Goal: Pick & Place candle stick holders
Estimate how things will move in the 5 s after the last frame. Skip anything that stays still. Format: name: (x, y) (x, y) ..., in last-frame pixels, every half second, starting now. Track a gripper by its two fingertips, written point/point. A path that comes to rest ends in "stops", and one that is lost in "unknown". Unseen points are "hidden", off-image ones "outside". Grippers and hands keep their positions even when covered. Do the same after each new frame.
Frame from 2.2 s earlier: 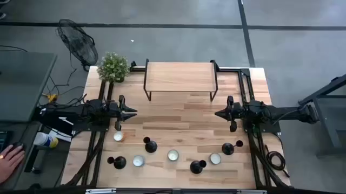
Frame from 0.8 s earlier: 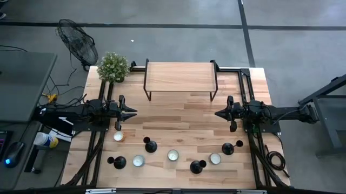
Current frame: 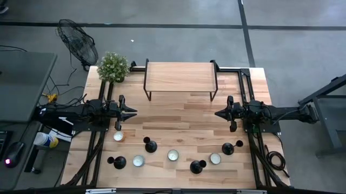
robot's right gripper: (214, 113)/(214, 113) (214, 114)/(214, 113) (214, 114)/(214, 113) (214, 113)/(214, 113) (214, 114)/(214, 114) (217, 121)/(217, 121) (225, 109)/(225, 109) (242, 113)/(242, 113) (242, 118)/(242, 118) (247, 122)/(247, 120) (245, 136)/(242, 129)

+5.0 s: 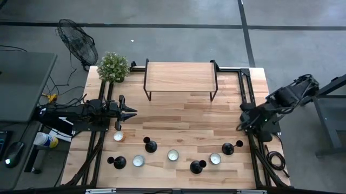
tall black candlestick holder: (232, 147) (232, 147) (232, 147) (232, 147) (232, 147) (235, 145) (233, 137) (227, 130) (221, 125) (210, 112) (201, 108)
robot's left gripper: (137, 112)/(137, 115) (137, 112)/(137, 115) (137, 112)/(137, 115) (137, 112)/(137, 115) (137, 112)/(137, 115) (137, 112)/(137, 115) (137, 111)/(137, 114) (136, 109)/(136, 112) (140, 97)/(141, 100) (164, 88)/(166, 94) (184, 92)/(186, 101)
robot's right gripper: (245, 136)/(242, 129) (241, 144)/(237, 138) (238, 144)/(235, 138) (239, 143)/(237, 137) (239, 142)/(238, 140) (241, 142)/(241, 142) (236, 133)/(236, 133) (233, 124)/(233, 124) (225, 121)/(225, 121) (216, 106)/(216, 106) (201, 97)/(201, 97)

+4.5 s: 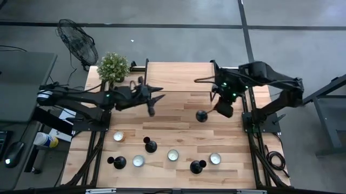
tall black candlestick holder: (210, 112) (201, 108) (193, 104) (184, 100) (184, 100) (184, 100) (183, 100) (176, 84) (169, 68) (163, 53) (156, 55)
robot's left gripper: (164, 88)/(166, 94) (184, 92)/(186, 101) (191, 96)/(193, 105) (190, 93)/(193, 102) (190, 95)/(192, 99) (191, 97)/(191, 97) (191, 96)/(191, 97) (182, 79)/(183, 79) (175, 54)/(175, 54) (162, 44)/(163, 44) (155, 46)/(155, 46)
robot's right gripper: (216, 106)/(216, 106) (201, 97)/(201, 97) (197, 95)/(197, 95) (193, 95)/(193, 95) (193, 95)/(193, 95) (193, 95)/(193, 95) (195, 95)/(196, 91) (209, 87)/(211, 81) (223, 86)/(225, 79) (225, 90)/(226, 83) (219, 90)/(221, 84)

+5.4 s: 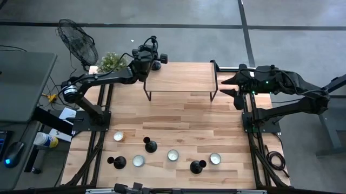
robot's left gripper: (155, 45)/(155, 45) (154, 45)/(154, 45) (154, 47)/(154, 47) (154, 52)/(156, 52) (153, 51)/(154, 51) (151, 51)/(157, 53) (145, 59)/(152, 62) (141, 76)/(147, 82) (141, 91)/(145, 98) stops
robot's right gripper: (219, 90)/(220, 83) (219, 90)/(220, 84) (219, 90)/(220, 83) (219, 90)/(220, 83) (219, 90)/(220, 83) (220, 91)/(221, 84) (221, 92)/(223, 86) (221, 93)/(223, 87) (224, 105)/(224, 99) (218, 136)/(216, 130) (213, 153)/(210, 146)

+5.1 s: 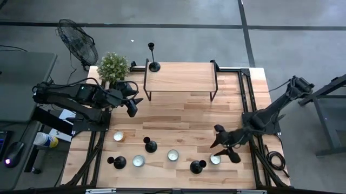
black candlestick holder: (198, 167) (198, 167) (198, 167) (199, 167) (202, 170) (201, 164) (194, 143) (187, 122) (182, 106) (180, 103) (180, 101)
robot's left gripper: (139, 92)/(143, 98) (140, 92)/(144, 99) (140, 93)/(144, 99) (140, 93)/(144, 100) (140, 93)/(144, 100) (140, 93)/(144, 100) (148, 95)/(150, 102) (162, 101)/(163, 109) (176, 102)/(177, 110) (180, 93)/(183, 101) (182, 95)/(184, 98)
robot's right gripper: (213, 157)/(210, 149) (206, 165)/(202, 155) (199, 171)/(194, 160) (197, 171)/(194, 165) (197, 171)/(196, 169) (194, 168)/(193, 167) (185, 150)/(184, 149) (179, 121)/(179, 120) (176, 101)/(176, 100) (174, 96)/(174, 95) (172, 94)/(173, 92)

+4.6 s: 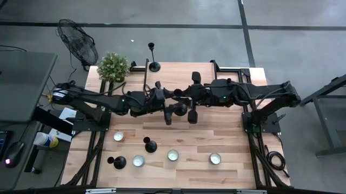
black candlestick holder: (180, 102) (180, 100) (180, 100) (180, 99) (173, 92) (169, 82) (169, 68) (169, 61) (165, 62) (164, 56) (166, 56)
robot's left gripper: (182, 93)/(185, 101) (182, 95)/(183, 97) (182, 96)/(182, 96) (181, 96)/(181, 96) (173, 86)/(173, 87) (172, 82)/(172, 82) (171, 63)/(171, 63) (169, 58)/(169, 58) (164, 57)/(165, 57) (164, 51)/(164, 51) (166, 52)/(166, 52)
robot's right gripper: (173, 96)/(173, 95) (173, 94)/(173, 93) (173, 94)/(173, 92) (173, 97)/(175, 88) (189, 91)/(192, 82) (201, 94)/(203, 85) (208, 90)/(211, 81) (226, 81)/(229, 72) stops

